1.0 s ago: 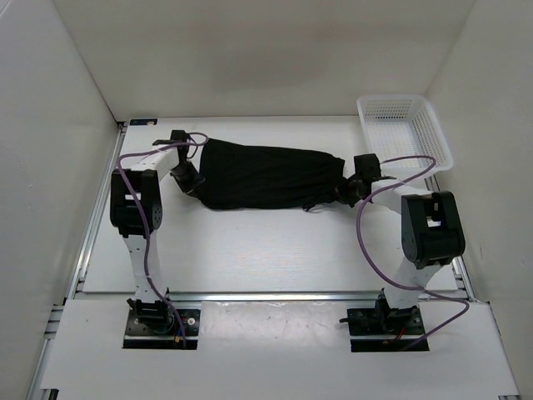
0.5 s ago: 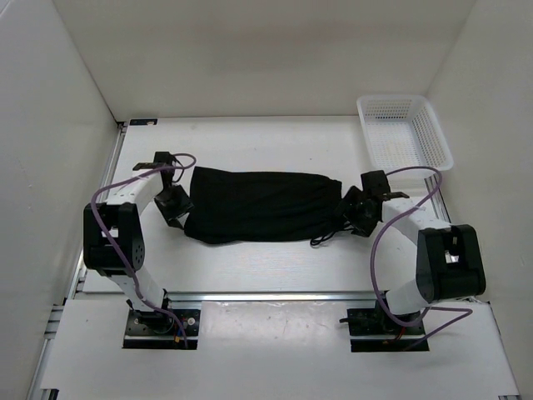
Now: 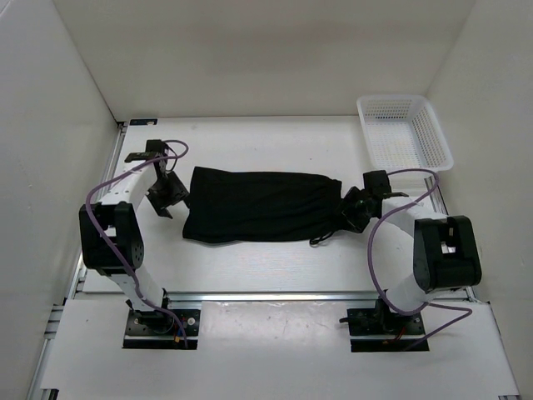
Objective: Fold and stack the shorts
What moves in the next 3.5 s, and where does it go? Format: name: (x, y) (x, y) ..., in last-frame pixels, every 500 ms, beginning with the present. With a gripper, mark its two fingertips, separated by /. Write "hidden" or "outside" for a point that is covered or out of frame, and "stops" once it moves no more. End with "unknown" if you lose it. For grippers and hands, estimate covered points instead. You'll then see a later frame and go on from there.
black shorts: (261, 206) (265, 206) (259, 205) (249, 206) (240, 207) stops
robot's left gripper: (172, 217)/(187, 207) (184, 220)/(188, 217) (202, 209)/(202, 209) (204, 207)/(204, 207) (178, 208)/(192, 197) (191, 193)/(206, 186) (204, 203)/(211, 200) (182, 176)/(207, 168)
robot's right gripper: (332, 216)/(343, 226) (340, 214)/(342, 215) (327, 180)/(330, 181) (251, 179)/(254, 178) (217, 205)/(236, 195) (275, 199)/(276, 199) (269, 215)/(270, 215) (300, 174)/(329, 178)

